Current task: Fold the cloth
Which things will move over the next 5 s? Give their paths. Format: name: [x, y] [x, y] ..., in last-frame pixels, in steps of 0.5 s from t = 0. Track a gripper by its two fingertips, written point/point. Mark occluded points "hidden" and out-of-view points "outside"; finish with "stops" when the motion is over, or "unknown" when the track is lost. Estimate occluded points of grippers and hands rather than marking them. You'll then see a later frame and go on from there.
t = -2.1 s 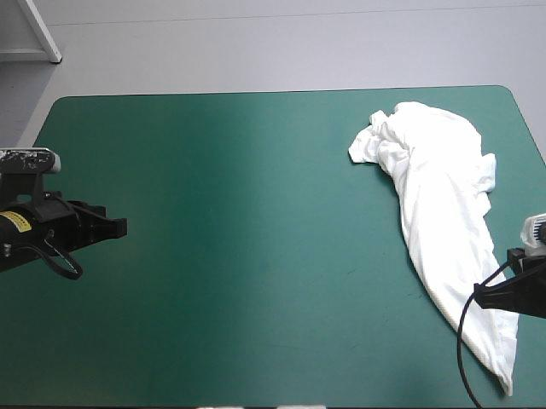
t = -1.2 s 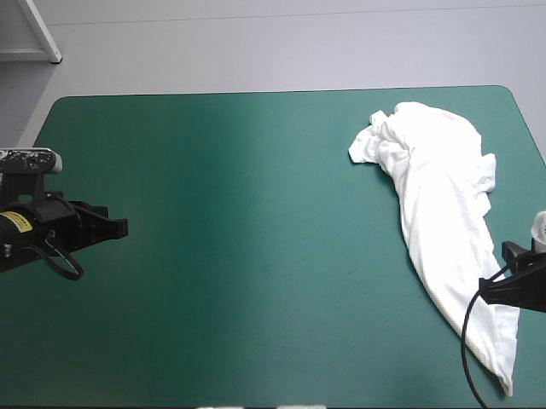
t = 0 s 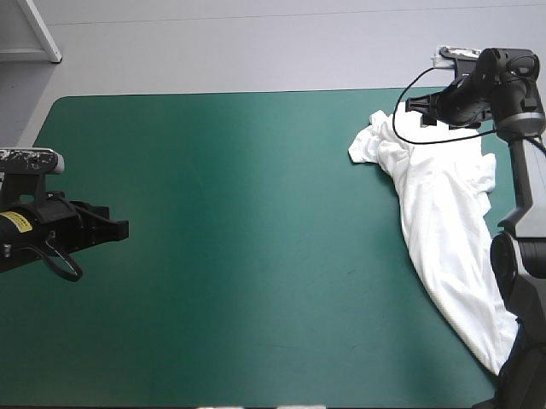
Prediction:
white T-shirt: [445, 217] [444, 217] [414, 213] [291, 250] [275, 256] stops
left gripper: [102, 210]/[108, 215] [102, 210]/[108, 215] [103, 210]/[108, 215] [104, 210]/[109, 215] [104, 210]/[109, 215] [104, 210]/[109, 215] [98, 210]/[121, 211] [103, 210]/[141, 209] [123, 227]/[155, 227] [141, 242]/[167, 241] [156, 242]/[168, 241]
right gripper: [426, 124]/[459, 128] [415, 167]/[441, 169] [367, 178]/[373, 178] [239, 245]/[244, 246] [223, 241]/[244, 234] [335, 215]/[369, 211] [433, 226]/[476, 229] [439, 256]/[484, 257] [433, 255]/[478, 256] [434, 255]/[479, 256] [439, 253]/[481, 255]

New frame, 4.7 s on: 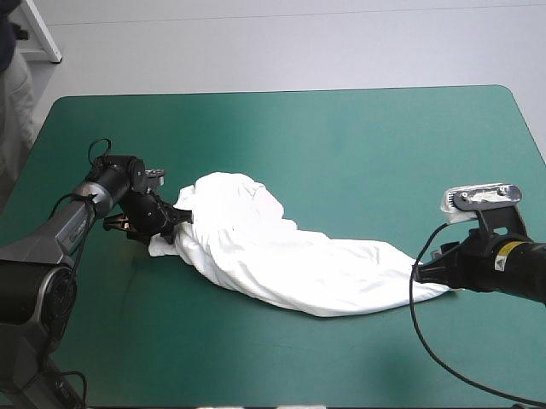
white T-shirt: [275, 256] [275, 256] [275, 256] [275, 256] [274, 255] [273, 254] [265, 214] [256, 165] [247, 174] [253, 224] [260, 242]
left gripper: [146, 244]/[171, 242] [162, 241]/[167, 241] [162, 241]/[167, 241] [162, 241]/[167, 241] [159, 238]/[164, 238] [157, 236]/[162, 236] [101, 153]/[107, 154] [34, 54]/[42, 55] outside [119, 151]/[127, 151] [157, 145]/[163, 145]
right gripper: [434, 255]/[479, 256] [441, 251]/[482, 254] [432, 242]/[469, 247] [431, 283]/[465, 285] [423, 265]/[444, 267] [414, 247]/[423, 248] [456, 158]/[464, 159] [509, 53]/[518, 54] outside [454, 136]/[462, 138] [423, 139]/[429, 140]

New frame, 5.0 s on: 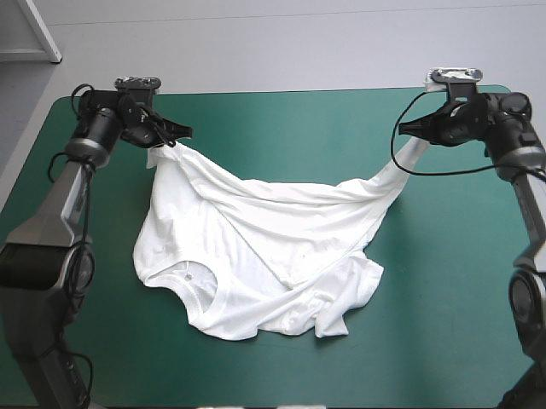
left gripper: [161, 145]/[167, 145] [172, 156]/[178, 156] [165, 151]/[193, 150] [100, 165]/[141, 164] [40, 179]/[93, 178] [70, 202]/[115, 200] [101, 225]/[136, 223] [120, 239]/[146, 236] [125, 239]/[143, 237] [131, 239]/[141, 239] [135, 240]/[140, 240]
right gripper: [420, 139]/[426, 140] [399, 149]/[406, 150] [404, 144]/[431, 148] [433, 152]/[475, 154] [461, 161]/[515, 161] [459, 182]/[511, 182] [457, 203]/[507, 203] [439, 222]/[484, 226] [397, 240]/[436, 250] [356, 258]/[387, 274] [331, 281]/[357, 295]

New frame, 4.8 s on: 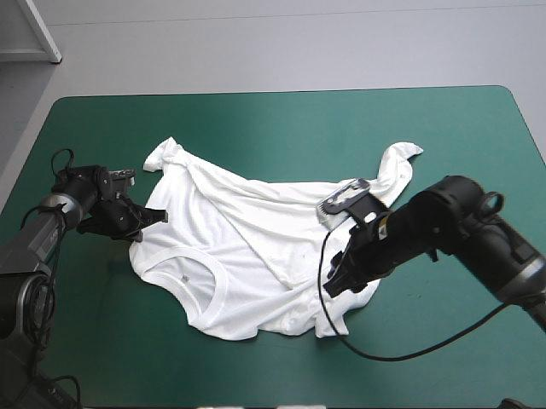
white T-shirt: [260, 243] [260, 243] [260, 243] [260, 243] [258, 237] [248, 204] [256, 140] [234, 148] [235, 181] [284, 201] [293, 214]
left gripper: [134, 239]/[139, 239] [136, 240]/[141, 240] [137, 240]/[142, 240] [140, 240]/[145, 240] [133, 217]/[139, 217] [106, 145]/[113, 144] [44, 24]/[52, 25] outside outside [124, 48]/[132, 48] [179, 95]/[186, 95]
right gripper: [334, 268]/[360, 287] [328, 297]/[352, 305] [322, 327]/[344, 323] [325, 326]/[333, 327] [319, 293]/[325, 295] [332, 203]/[339, 206] [418, 55]/[428, 58] [478, 2]/[488, 4] outside [400, 44]/[408, 46] [394, 108]/[400, 109]

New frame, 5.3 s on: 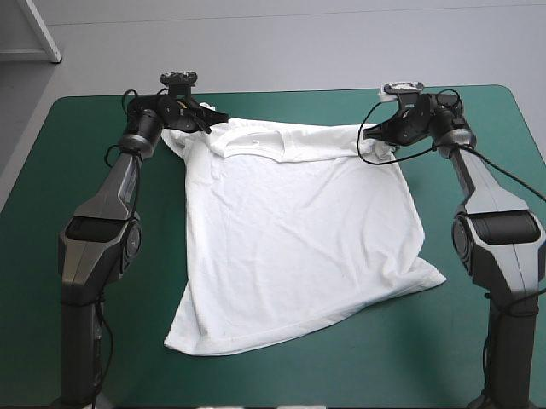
left gripper: [195, 118]/[200, 118] [190, 134]/[216, 134] [167, 77]/[199, 76] [152, 41]/[188, 39] outside [82, 225]/[135, 224] [150, 317]/[182, 322] [168, 332]/[187, 342] [183, 333]/[189, 335] [186, 332]/[191, 334] [188, 331]/[193, 333]
right gripper: [384, 141]/[390, 141] [385, 141]/[411, 142] [404, 95]/[436, 97] [416, 66]/[451, 68] outside [458, 229]/[512, 229] [438, 249]/[482, 250] [437, 248]/[482, 250] [445, 248]/[487, 252] [436, 257]/[466, 259] [427, 265]/[444, 267]

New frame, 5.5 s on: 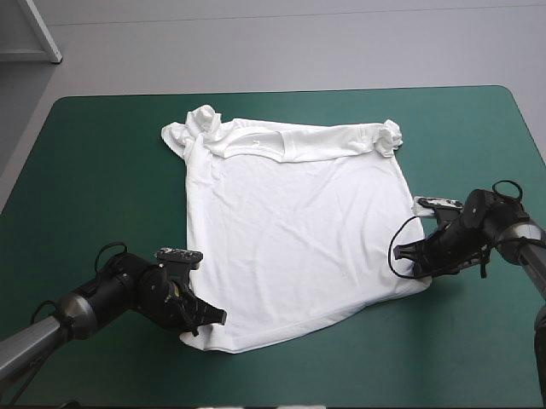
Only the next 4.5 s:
white T-shirt: [293, 227] [297, 215] [311, 176] [321, 158] [303, 178] [290, 182] [292, 130] [286, 104] [285, 139] [285, 160]
left gripper: [189, 330]/[195, 331] [189, 293]/[194, 295] [154, 173]/[160, 176] [99, 67]/[107, 70] [82, 31]/[90, 34] [68, 1]/[77, 3] outside [165, 87]/[172, 87] [166, 168]/[172, 168] [166, 217]/[172, 217]
right gripper: [418, 273]/[424, 273] [422, 245]/[428, 246] [450, 149]/[458, 151] [476, 54]/[484, 57] [482, 24]/[491, 27] [487, 0]/[497, 3] outside [398, 82]/[404, 83] [398, 161]/[404, 161] [398, 209]/[404, 209]

